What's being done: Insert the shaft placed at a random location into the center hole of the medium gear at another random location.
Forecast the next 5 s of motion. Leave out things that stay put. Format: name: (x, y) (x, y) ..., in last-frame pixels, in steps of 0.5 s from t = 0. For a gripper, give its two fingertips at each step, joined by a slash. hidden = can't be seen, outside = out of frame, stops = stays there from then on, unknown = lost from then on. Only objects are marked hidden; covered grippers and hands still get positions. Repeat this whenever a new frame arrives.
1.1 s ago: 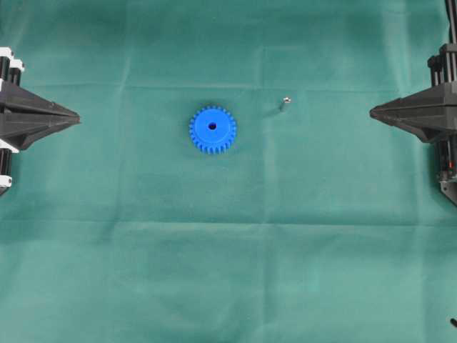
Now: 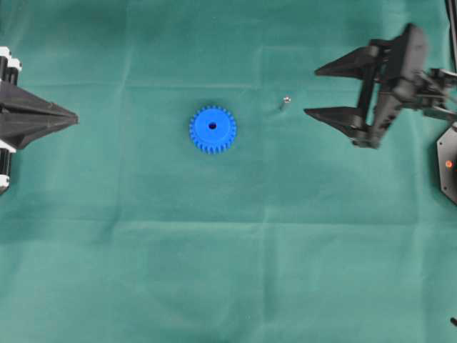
small metal shaft: (285, 104) (285, 104) (285, 104) (285, 101) (284, 87) (286, 85) (262, 96) (216, 115) (212, 116) stops
robot's right gripper: (302, 111)/(312, 68) (279, 112)/(290, 74) (274, 109)/(283, 79) (278, 97)/(280, 92) (277, 84)/(279, 78) (279, 81)/(281, 75) (249, 96)/(250, 90) (202, 113)/(203, 106) (200, 113)/(201, 107) (198, 116)/(199, 110) (199, 112)/(200, 106)

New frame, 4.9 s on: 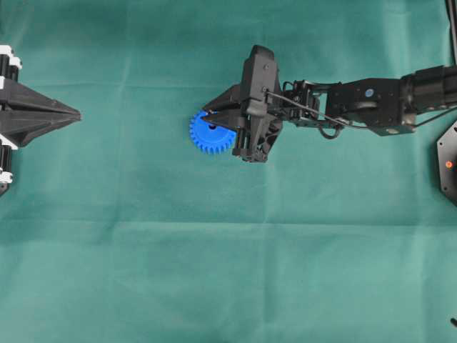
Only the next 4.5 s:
small metal shaft: (211, 117) (212, 116) (212, 120) (210, 121) (211, 120) (212, 122) (213, 124) stops
robot's right gripper: (199, 114)/(200, 108) (199, 114)/(200, 107) (199, 119)/(200, 113) (197, 119)/(198, 113) (198, 118)/(199, 111) (198, 119)/(199, 113) (201, 122)/(202, 116) (202, 124)/(203, 118) (199, 140)/(205, 100) unknown

